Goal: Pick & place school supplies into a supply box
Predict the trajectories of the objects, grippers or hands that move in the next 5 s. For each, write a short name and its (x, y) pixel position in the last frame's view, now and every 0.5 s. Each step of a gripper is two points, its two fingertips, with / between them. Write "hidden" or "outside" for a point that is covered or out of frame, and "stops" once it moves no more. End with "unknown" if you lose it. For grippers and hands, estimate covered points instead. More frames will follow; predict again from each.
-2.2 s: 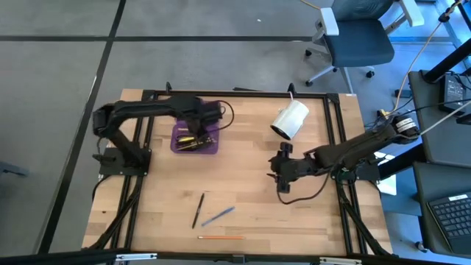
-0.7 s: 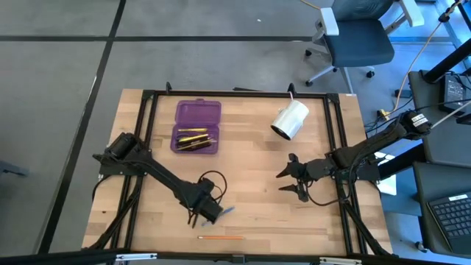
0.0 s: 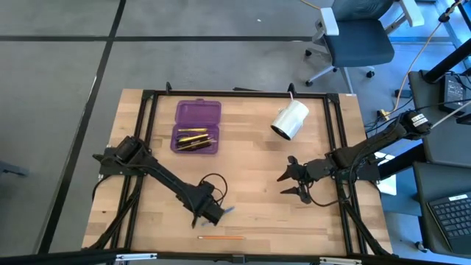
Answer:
black pen: (198, 211) (199, 208) hidden hidden hidden hidden (197, 150) hidden (197, 150) stops
robot's left gripper: (200, 204)/(203, 207) (200, 206)/(201, 207) (202, 199)/(203, 200) (208, 155)/(209, 156) (204, 139)/(204, 140) (201, 140)/(202, 141) (199, 138)/(200, 141) (227, 173)/(228, 177) (239, 205)/(238, 210) (239, 206)/(239, 216) (231, 210)/(232, 219)

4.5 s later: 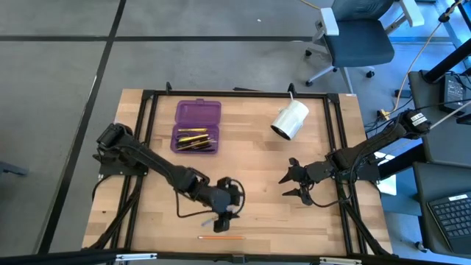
blue pen: (218, 216) (218, 216) (218, 216) (218, 216) (217, 214) hidden hidden hidden hidden (197, 142) (195, 143)
robot's left gripper: (239, 206)/(239, 216) (231, 210)/(232, 219) (229, 205)/(230, 214) (227, 205)/(229, 214) (221, 207)/(222, 213) (221, 210)/(221, 210) (214, 179)/(214, 180) (211, 147)/(211, 148) (208, 140)/(208, 140) (206, 138)/(206, 139) (204, 134)/(205, 138)

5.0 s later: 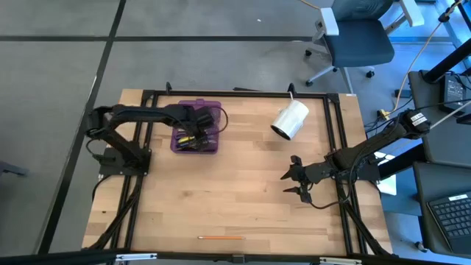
orange pencil: (222, 238) (222, 238) (222, 238) (222, 238) (222, 238) (222, 238) (222, 238) (222, 238) (222, 237) (221, 231) (212, 211)
robot's left gripper: (204, 134)/(205, 138) (226, 172)/(225, 177) (220, 217)/(220, 219) (208, 239)/(208, 239) (211, 231)/(212, 237) (204, 237)/(205, 244) (201, 238)/(200, 244) (199, 236)/(199, 241) (199, 236)/(200, 238) (200, 237)/(200, 237) (192, 216)/(192, 216)

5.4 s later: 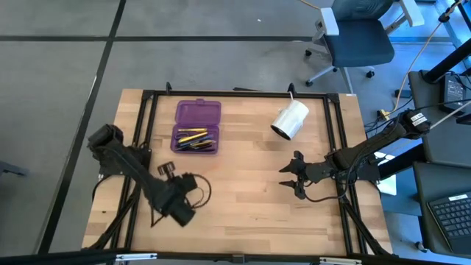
black pen: (197, 150) (197, 150) (197, 150) (198, 149) (198, 149) (198, 149) hidden hidden hidden (202, 200) (202, 200)
orange pencil: (192, 182) (192, 159) (193, 140) (196, 136) (196, 136) (196, 136) hidden hidden hidden (198, 186) (198, 186)
purple supply box: (197, 127) (197, 127) (197, 127) (197, 127) (197, 127) (197, 127) (197, 127) (196, 139) (197, 160) (197, 173) (197, 173)
robot's left gripper: (180, 183)/(180, 183) (174, 157)/(174, 157) (177, 148)/(177, 148) (181, 144)/(181, 144) (181, 142)/(181, 143) (187, 139)/(189, 142) (198, 145)/(198, 145) (199, 162)/(199, 162) (203, 196)/(203, 196) (198, 196)/(198, 196) (167, 173)/(167, 173)
robot's right gripper: (279, 183)/(279, 172) (280, 185)/(280, 174) (280, 185)/(280, 173) (279, 184)/(279, 173) (278, 184)/(278, 173) (278, 185)/(278, 173) (274, 183)/(273, 171) (274, 183)/(273, 171) (269, 181)/(269, 169) (247, 177)/(248, 166) (231, 169)/(233, 159)

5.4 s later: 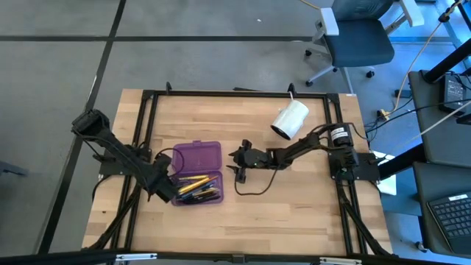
black pen: (202, 200) (202, 201) (202, 201) (202, 201) (204, 201) (202, 202) (196, 205) (189, 208) (179, 209) (172, 211) (169, 212)
blue pen: (198, 191) (198, 192) (198, 192) (199, 192) (200, 191) (199, 192) (194, 195) (189, 198) (184, 201) (179, 204) (176, 206)
orange pencil: (199, 186) (199, 187) (199, 187) (200, 187) (201, 186) (200, 187) (196, 189) (192, 193) (188, 196) (185, 199) (185, 202)
purple supply box: (197, 173) (198, 173) (199, 173) (199, 172) (200, 171) (200, 172) (198, 175) (194, 181) (189, 189) (185, 195) (185, 198)
robot's left gripper: (161, 170)/(161, 170) (169, 168)/(169, 168) (173, 163)/(173, 163) (174, 163)/(174, 163) (173, 162)/(173, 162) (174, 158)/(174, 158) (173, 153)/(173, 153) (172, 144)/(172, 144) (172, 142)/(172, 142) (171, 141)/(171, 141) (180, 129)/(180, 129)
robot's right gripper: (226, 166)/(229, 155) (223, 166)/(226, 156) (222, 163)/(224, 153) (222, 164)/(223, 153) (221, 161)/(222, 150) (220, 161)/(220, 150) (218, 160)/(218, 149) (217, 168)/(216, 158) (217, 181)/(215, 176) (207, 195)/(206, 189) (204, 211)/(200, 203)

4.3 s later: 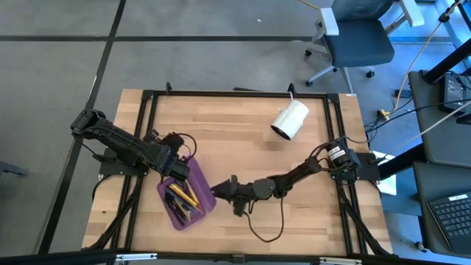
black pen: (174, 211) (170, 211) (169, 212) (162, 210) (162, 210) (162, 210) hidden hidden (203, 216) stops
blue pen: (180, 203) (177, 205) (176, 207) (170, 204) (170, 204) (170, 204) (179, 203) (199, 202) (207, 205) (209, 207) (209, 209)
orange pencil: (185, 198) (185, 201) (185, 204) (177, 202) (177, 202) (177, 202) (185, 201) (205, 201) (213, 204) (216, 205) (216, 206)
purple supply box: (186, 194) (183, 197) (190, 199) (189, 199) (189, 199) (189, 199) (197, 198) (217, 199) (228, 199) stops
robot's left gripper: (171, 142)/(171, 142) (178, 133)/(178, 133) (180, 129)/(180, 129) (180, 131)/(181, 131) (158, 178)/(158, 178) (148, 200)/(148, 200) (159, 199)/(159, 200) (183, 200)/(183, 200) (197, 214)/(197, 214) stops
robot's right gripper: (213, 193)/(211, 188) (204, 204)/(201, 197) (201, 212)/(196, 201) (197, 202)/(193, 191) (220, 196)/(215, 184) (236, 194)/(232, 183) (250, 200)/(246, 190) (256, 198)/(254, 188) (256, 193)/(254, 182) (257, 190)/(255, 179) (252, 191)/(249, 180)

